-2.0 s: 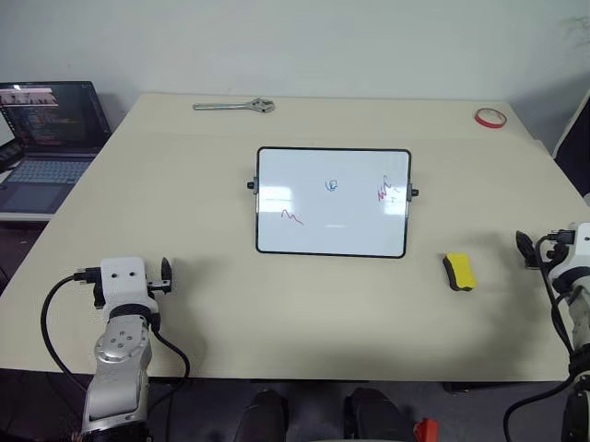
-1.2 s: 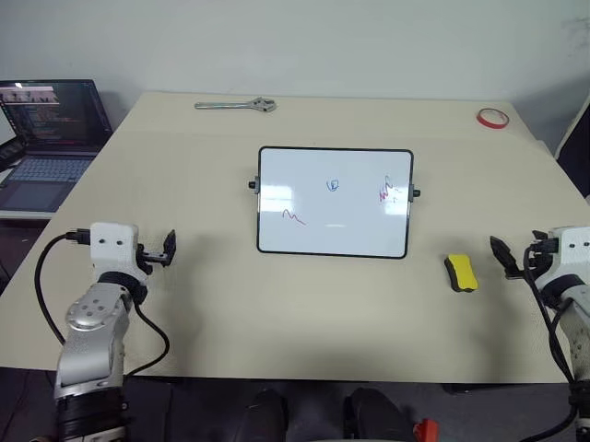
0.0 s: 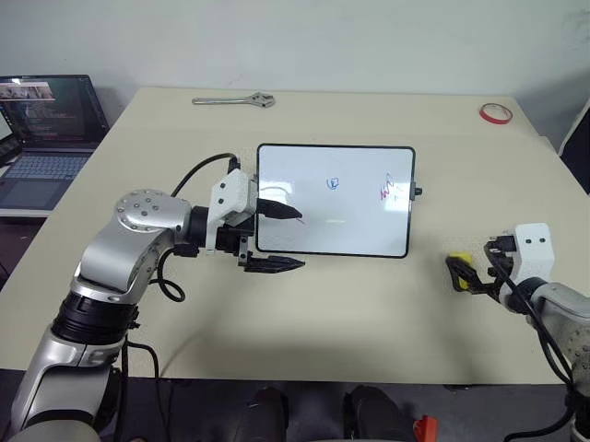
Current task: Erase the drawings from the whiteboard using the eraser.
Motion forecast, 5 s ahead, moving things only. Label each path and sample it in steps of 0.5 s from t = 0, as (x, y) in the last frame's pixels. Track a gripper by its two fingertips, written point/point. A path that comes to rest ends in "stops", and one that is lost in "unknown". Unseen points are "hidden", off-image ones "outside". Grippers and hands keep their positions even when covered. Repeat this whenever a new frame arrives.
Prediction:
yellow and black eraser: (460, 272) (460, 272) (460, 272) (460, 271) (451, 258) (412, 198) (394, 168) (385, 196) (399, 176) (383, 199) (397, 198)
left gripper: (302, 215)/(305, 263) (301, 215)/(304, 262) (301, 215)/(304, 262) (301, 214)/(306, 261) (299, 208)/(307, 254) (286, 191)/(302, 233) (291, 198)/(306, 240) (285, 195)/(302, 237) (281, 202)/(299, 242) stops
right gripper: (446, 258)/(491, 239) (444, 259)/(486, 243) (441, 262)/(476, 249) (445, 259)/(466, 256) (435, 247)/(457, 243) (394, 192)/(417, 188) (381, 168)/(402, 163) (372, 195)/(394, 190) (386, 177)/(407, 169) (372, 202)/(391, 192) (385, 200)/(404, 192)

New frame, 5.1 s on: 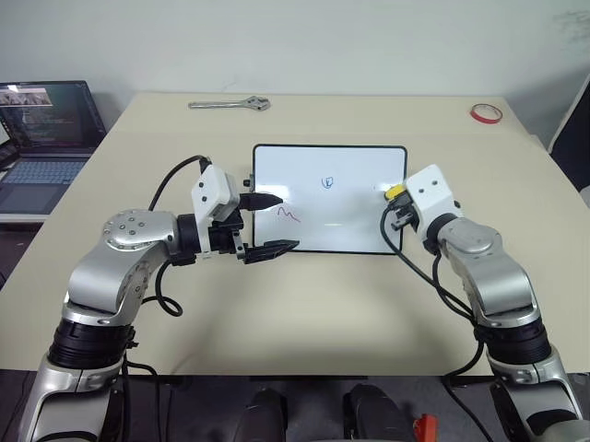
yellow and black eraser: (399, 198) (389, 207) (386, 203) (380, 200) (374, 196) (376, 187) (387, 186) (404, 202) (426, 255) (434, 258) (434, 258)
left gripper: (283, 201)/(300, 242) (285, 200)/(301, 242) (284, 200)/(301, 241) (284, 201)/(301, 242) (284, 202)/(301, 243) (285, 204)/(301, 244) (286, 204)/(301, 245) (284, 205)/(300, 246) (277, 208)/(295, 246) (275, 212)/(293, 252) (280, 212)/(297, 254)
right gripper: (387, 200)/(407, 192) (377, 209)/(396, 200) (374, 205)/(393, 197) (368, 202)/(387, 194) (363, 199)/(382, 190) (365, 190)/(384, 180) (375, 189)/(395, 180) (390, 195)/(408, 188) (408, 219)/(419, 213) (438, 248)/(459, 233) (421, 265)/(451, 243)

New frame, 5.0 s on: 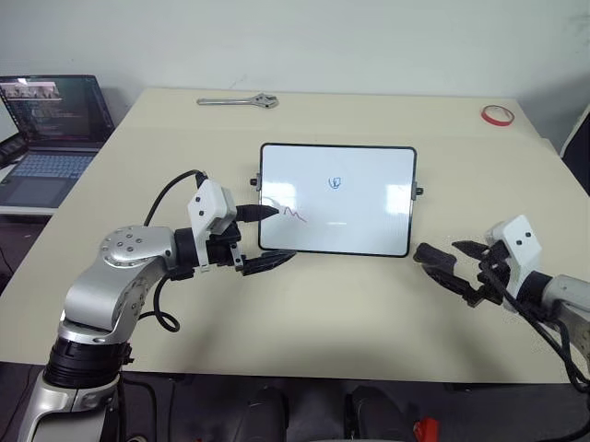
yellow and black eraser: (434, 258) (434, 259) (432, 261) (444, 261) (474, 242) (470, 244) (465, 247) (471, 242) (475, 235) (471, 231) (470, 231)
left gripper: (279, 211)/(297, 252) (292, 223)/(303, 268) (295, 223)/(305, 268) (297, 222)/(307, 268) (299, 221)/(309, 266) (298, 220)/(309, 265) stops
right gripper: (422, 265)/(452, 243) (415, 267)/(441, 248) (417, 265)/(438, 253) (430, 263)/(450, 253) (458, 251)/(482, 223) (454, 253)/(483, 227) (451, 255)/(483, 232) (457, 253)/(492, 231) (461, 250)/(500, 224) (472, 237)/(507, 219) (480, 219)/(517, 219)

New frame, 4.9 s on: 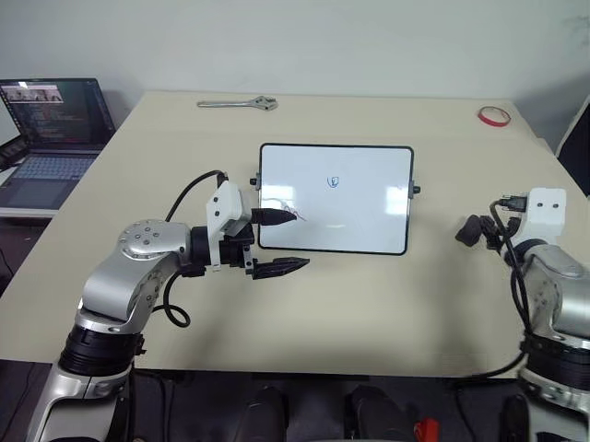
yellow and black eraser: (470, 231) (470, 229) (463, 227) (436, 215) (440, 216) (440, 216) (440, 216) (437, 216) (431, 215) (423, 211) (471, 218)
left gripper: (298, 217)/(310, 261) (298, 217)/(310, 261) (299, 215)/(311, 258) (299, 215)/(311, 258) (296, 213)/(308, 258) (297, 213)/(309, 257) (295, 214)/(307, 258) (313, 223)/(320, 271) (347, 231)/(346, 285) (330, 230)/(330, 280) (323, 223)/(331, 271)
right gripper: (482, 217)/(521, 215) (464, 232)/(492, 246) (456, 228)/(483, 240) (434, 232)/(467, 234) (437, 241)/(471, 222) (432, 231)/(459, 208) (428, 226)/(447, 200) (426, 231)/(442, 204) (419, 229)/(437, 203) (420, 217)/(431, 205) (467, 227)/(484, 218)

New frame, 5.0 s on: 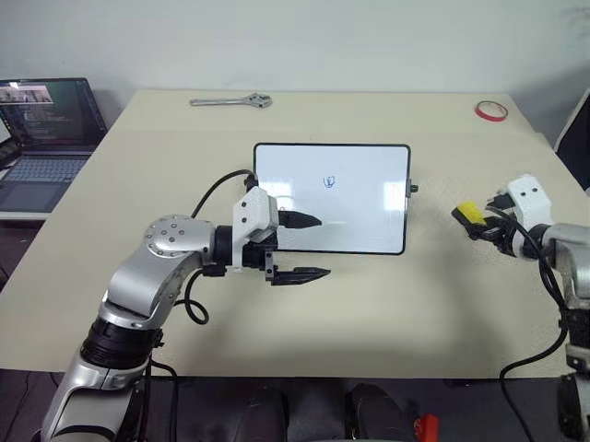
yellow and black eraser: (471, 218) (460, 252) (448, 262) (448, 262) (441, 248) (434, 231) (427, 215) (407, 188) (394, 187) (384, 202) (360, 200)
left gripper: (323, 223)/(331, 271) (338, 230)/(343, 280) (338, 230)/(344, 280) (322, 223)/(329, 270) (314, 220)/(324, 265) (303, 216)/(317, 260) (293, 213)/(310, 254) (299, 212)/(313, 255) (292, 211)/(307, 252) (269, 209)/(289, 246) (250, 213)/(273, 246)
right gripper: (467, 227)/(484, 218) (454, 260)/(475, 255) (434, 263)/(473, 262) (427, 251)/(466, 251) (421, 238)/(456, 237) (415, 221)/(446, 221) (410, 205)/(436, 204) (394, 184)/(417, 182) (382, 185)/(404, 181) (371, 202)/(392, 195) (347, 201)/(369, 191)

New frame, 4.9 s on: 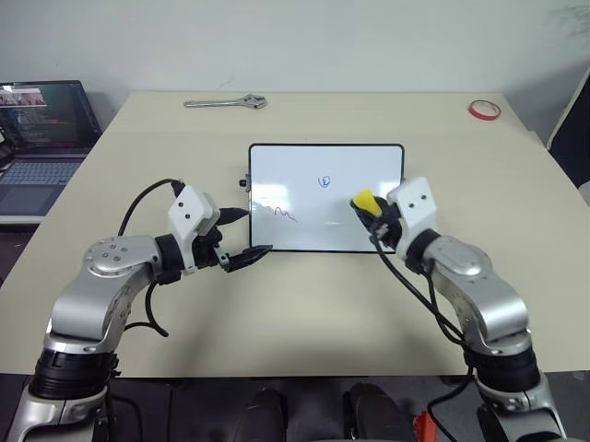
yellow and black eraser: (370, 207) (330, 180) (325, 196) (325, 202) (350, 222) (359, 246) (341, 247) (314, 228) (300, 192) (288, 213) (281, 229)
left gripper: (250, 213)/(273, 247) (249, 211)/(274, 245) (251, 210)/(275, 244) (250, 212)/(274, 246) (238, 212)/(263, 245) (228, 216)/(254, 246) (221, 227)/(248, 258) (213, 240)/(238, 271) (206, 250)/(230, 282) (214, 244)/(238, 275) (218, 239)/(242, 272)
right gripper: (356, 208)/(378, 198) (320, 185)/(339, 175) (316, 201)/(333, 189) (317, 208)/(333, 195) (338, 225)/(355, 212) (344, 249)/(362, 234) (327, 251)/(343, 235) (304, 234)/(316, 217) (292, 199)/(302, 181) (283, 222)/(290, 203) (277, 239)/(282, 219)

